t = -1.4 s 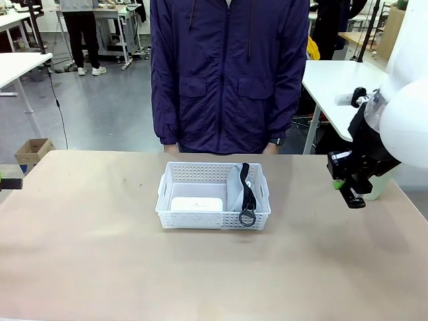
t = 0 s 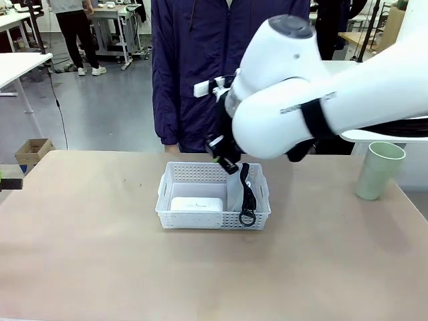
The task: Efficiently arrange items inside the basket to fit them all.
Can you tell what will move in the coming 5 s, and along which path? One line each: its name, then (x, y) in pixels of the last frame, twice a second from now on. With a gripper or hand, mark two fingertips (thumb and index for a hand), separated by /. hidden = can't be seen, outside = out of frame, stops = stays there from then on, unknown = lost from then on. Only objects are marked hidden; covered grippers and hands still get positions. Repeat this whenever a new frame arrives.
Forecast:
black stapler: (223, 159) (217, 168) (211, 178) (205, 188) (206, 193) (206, 196) (206, 196) (206, 196) (206, 196) (202, 199) (199, 201)
hand on the left: (179, 157)/(174, 165) (179, 157)/(174, 165) (179, 157)/(174, 165) (179, 157)/(174, 165) (178, 157)/(173, 165) (178, 157)/(173, 165) (178, 156)/(173, 165) (183, 150)/(178, 156) (193, 164)/(185, 181) (192, 175)/(184, 195) (188, 179)/(179, 197)
hand on the right: (261, 158)/(265, 167) (261, 158)/(265, 167) (261, 158)/(265, 167) (260, 158)/(264, 167) (259, 158)/(263, 167) (259, 158)/(263, 167) (257, 156)/(261, 165) (246, 147)/(249, 154) (224, 164)/(231, 183) (215, 174)/(221, 196) (217, 175)/(221, 197)
robot's right gripper: (227, 155)/(217, 160) (202, 175)/(195, 181) (202, 187)/(197, 193) (207, 193)/(201, 199) (208, 191)/(203, 198) (212, 185)/(203, 196) (219, 145)/(201, 155) (294, 129)/(278, 121) (378, 155)/(375, 130) (415, 181)/(424, 148) (411, 176)/(421, 142)

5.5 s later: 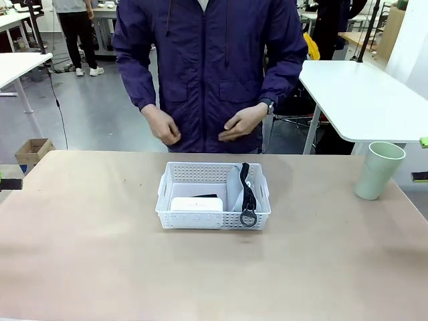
hand on the left: (179, 135)/(175, 142) (161, 157)/(156, 166) (156, 159)/(151, 167) (155, 159)/(150, 167) (169, 157)/(164, 166) (181, 156)/(177, 165) (183, 156)/(178, 165) (183, 156)/(179, 165) (182, 156)/(177, 165) stops
hand on the right: (225, 128)/(219, 138) (245, 159)/(249, 167) (247, 159)/(251, 167) (247, 159)/(251, 167) (253, 159)/(257, 167) (262, 158)/(266, 167) (263, 158)/(267, 167) (264, 159)/(268, 167) (262, 159)/(266, 167) stops
robot's right gripper: (411, 176)/(420, 143) (411, 176)/(421, 143) outside outside outside outside (420, 195)/(403, 203) (401, 196)/(386, 204) (387, 191)/(374, 199) (372, 185)/(359, 194) (370, 179)/(358, 187)

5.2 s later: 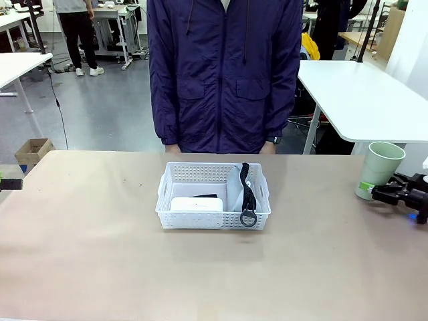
light green cup: (379, 171) (381, 169) (380, 169) (384, 168) (413, 152) (419, 154) (407, 153) (323, 143) (239, 134) (217, 148) (211, 149)
robot's right gripper: (372, 174)/(360, 182) (380, 162)/(368, 171) (373, 162)/(363, 169) (376, 163)/(371, 166) (410, 148)/(409, 150) (418, 148)/(418, 154) (417, 146)/(416, 160) (338, 125)/(339, 149) (234, 129)/(233, 158) (216, 143)/(215, 170) (208, 145)/(209, 173)

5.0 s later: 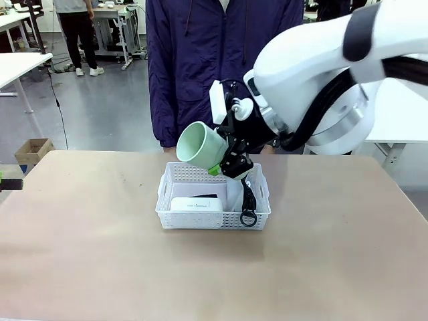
light green cup: (211, 149) (193, 162) (196, 169) (199, 175) (201, 181) (199, 184) stops
robot's right gripper: (208, 145)/(209, 173) (191, 158)/(190, 179) (190, 164)/(185, 181) (198, 177)/(196, 193) (199, 178)/(198, 194) (199, 181)/(197, 196) (199, 179)/(198, 196) (203, 168)/(201, 186) (239, 136)/(233, 149) (336, 149)/(339, 146) (363, 189)/(378, 179)

